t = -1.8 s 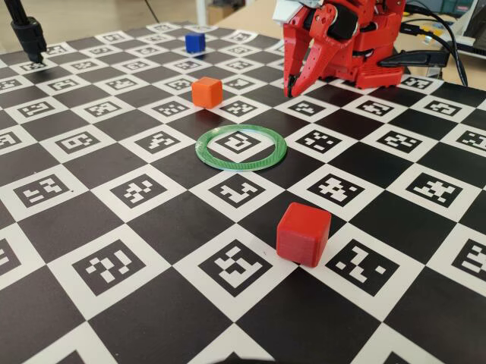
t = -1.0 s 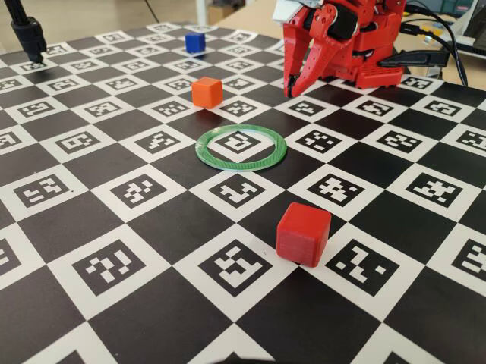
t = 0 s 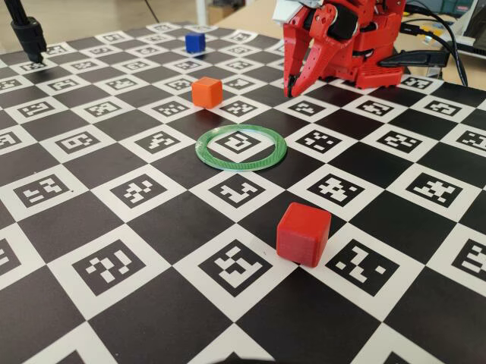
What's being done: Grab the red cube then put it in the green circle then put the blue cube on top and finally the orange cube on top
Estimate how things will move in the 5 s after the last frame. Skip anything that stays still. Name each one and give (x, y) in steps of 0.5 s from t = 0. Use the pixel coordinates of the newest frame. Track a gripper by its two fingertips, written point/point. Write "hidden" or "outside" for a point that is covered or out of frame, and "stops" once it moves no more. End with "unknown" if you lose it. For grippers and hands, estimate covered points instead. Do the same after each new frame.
red robot gripper: (294, 96)/(288, 96) (294, 96)/(288, 96) (299, 69)/(293, 70) (304, 42)/(299, 44) (308, 16)/(305, 17) outside outside outside outside (275, 183)/(347, 157) (269, 227)/(337, 192)

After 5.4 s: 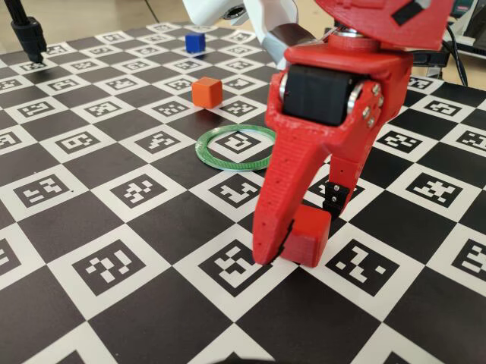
red cube: (303, 234) (303, 234) (303, 234) (303, 234) (303, 234) (304, 233) (307, 229) (311, 224) (279, 141) (257, 66) (251, 31)
red robot gripper: (264, 262)/(329, 220) (266, 268)/(327, 224) (279, 275)/(324, 224) (288, 281)/(315, 223) (290, 278)/(315, 223) (299, 264)/(315, 225) (303, 258)/(314, 228) (307, 253)/(317, 224) (269, 161)/(290, 139) (243, 78)/(272, 64) (235, 39)/(267, 32)

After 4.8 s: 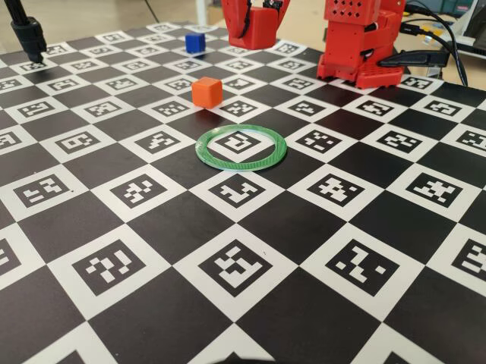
red cube: (253, 28) (249, 35) (238, 72) (239, 99) (240, 126) (242, 130) (243, 133) (244, 134) stops
red robot gripper: (237, 36)/(268, 30) (233, 42)/(265, 36) (223, 81)/(254, 71) (225, 109)/(254, 97) (226, 137)/(254, 124) (228, 142)/(256, 127) (230, 144)/(257, 130) (231, 146)/(258, 131) (230, 147)/(258, 131) (221, 147)/(258, 131) (209, 145)/(260, 128)

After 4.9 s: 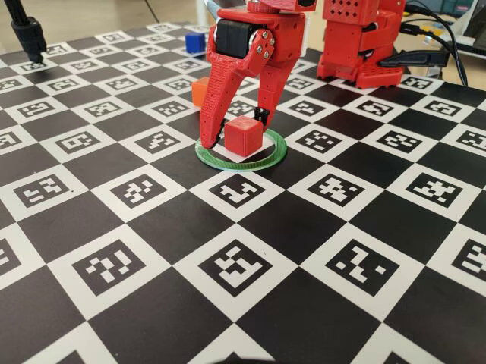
red robot gripper: (208, 148)/(259, 130) (213, 134)/(264, 118) (219, 120)/(270, 106) (221, 101)/(272, 90) (208, 62)/(261, 57) (200, 39)/(255, 37) outside outside outside outside outside

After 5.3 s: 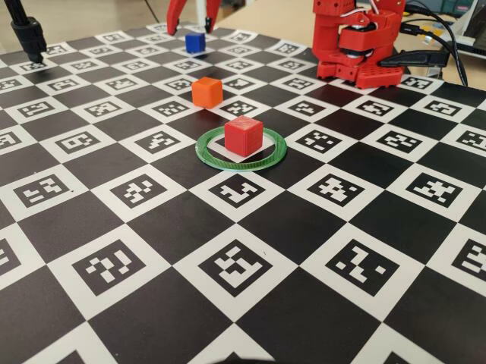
blue cube: (195, 42) (195, 42) (195, 42) (195, 42) (195, 42) (195, 42) (196, 42) (198, 42) (201, 35) (206, 27) hidden
red robot gripper: (171, 35)/(208, 33) (170, 38)/(206, 36) (169, 42)/(204, 39) (169, 45)/(202, 42) (175, 47)/(201, 42) (181, 49)/(200, 42) (186, 50)/(201, 42) (191, 50)/(202, 42) (197, 44)/(206, 36) (201, 35)/(210, 27) outside

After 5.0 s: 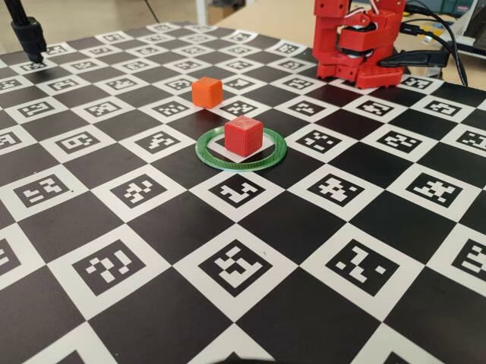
blue cube: hidden hidden hidden hidden (232, 37) (234, 70) (247, 88) (253, 98) (254, 102) (251, 105) (248, 105)
red robot gripper: outside outside outside outside (214, 52)/(247, 37) (216, 86)/(249, 69) (232, 105)/(260, 86) (239, 116)/(265, 95) (241, 120)/(267, 99) (238, 123)/(263, 102) (234, 122)/(260, 102)

